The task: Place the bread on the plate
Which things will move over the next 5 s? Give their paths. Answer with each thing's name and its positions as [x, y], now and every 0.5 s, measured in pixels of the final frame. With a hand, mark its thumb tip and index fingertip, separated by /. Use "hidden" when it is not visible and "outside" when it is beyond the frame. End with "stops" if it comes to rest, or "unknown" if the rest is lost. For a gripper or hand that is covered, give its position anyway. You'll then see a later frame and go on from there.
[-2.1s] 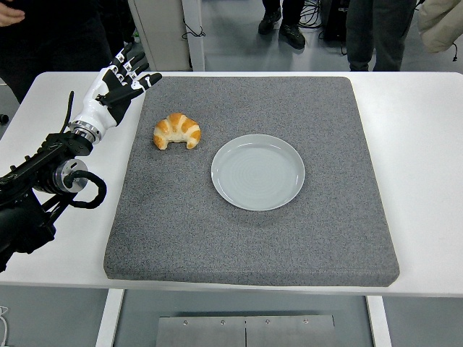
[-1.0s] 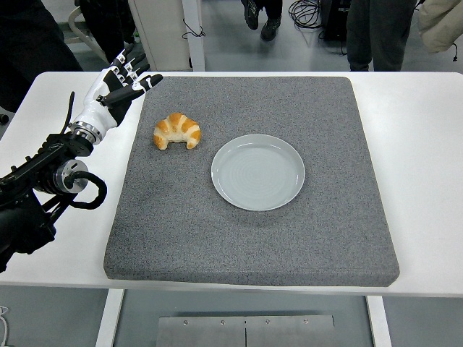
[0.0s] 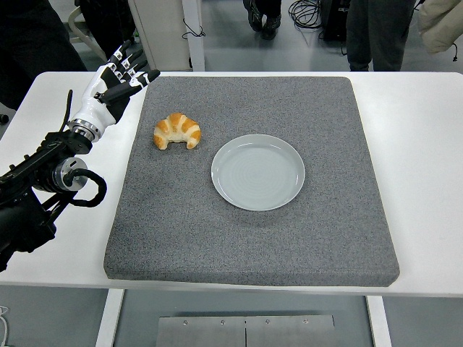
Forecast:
black and white robot hand: [159, 72]/[130, 41] [159, 66]/[128, 33] [158, 62]/[126, 28] [172, 79]/[153, 28] [166, 114]/[166, 54] [166, 130]/[173, 72] [171, 145]/[181, 88] [180, 148]/[189, 93] [186, 145]/[192, 90] [186, 145]/[191, 93] [185, 144]/[192, 103]

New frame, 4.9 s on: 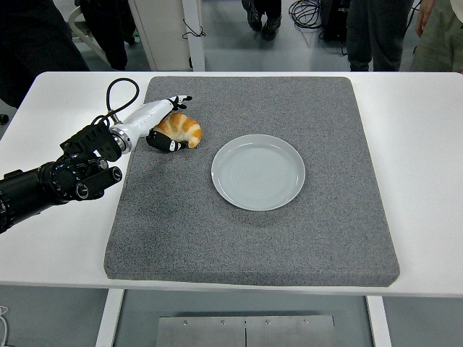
croissant: [179, 130] [177, 127] [177, 110] [167, 53] [167, 9] [174, 13] [247, 30] [296, 47] [279, 110] [265, 144] [261, 158]
black and white robot hand: [185, 145]/[192, 98] [185, 140]/[192, 117] [184, 123]/[193, 100] [176, 68]/[185, 43] [176, 23]/[185, 0] [184, 27]/[193, 1] [253, 46]/[269, 15] [299, 65]/[321, 31] [280, 124]/[304, 99] [268, 155]/[289, 134] [264, 170]/[283, 149]

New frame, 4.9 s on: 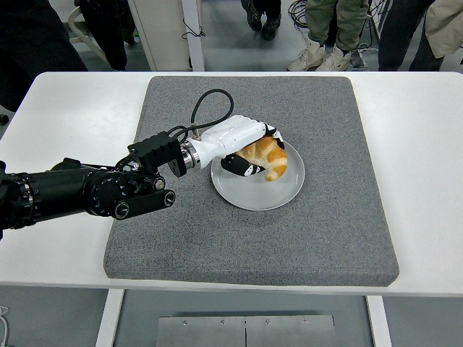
croissant: [261, 157] [259, 163] [257, 167] [255, 167] [254, 164] stops
black and white robot hand: [264, 169]/[284, 147] [261, 175]/[280, 154] [260, 180]/[278, 159] [259, 180]/[276, 159] [258, 177]/[277, 149] [259, 176]/[278, 132] [260, 176]/[279, 122] [260, 171]/[276, 112] [261, 151]/[268, 87] [249, 93]/[236, 26] [201, 45]/[169, 2]

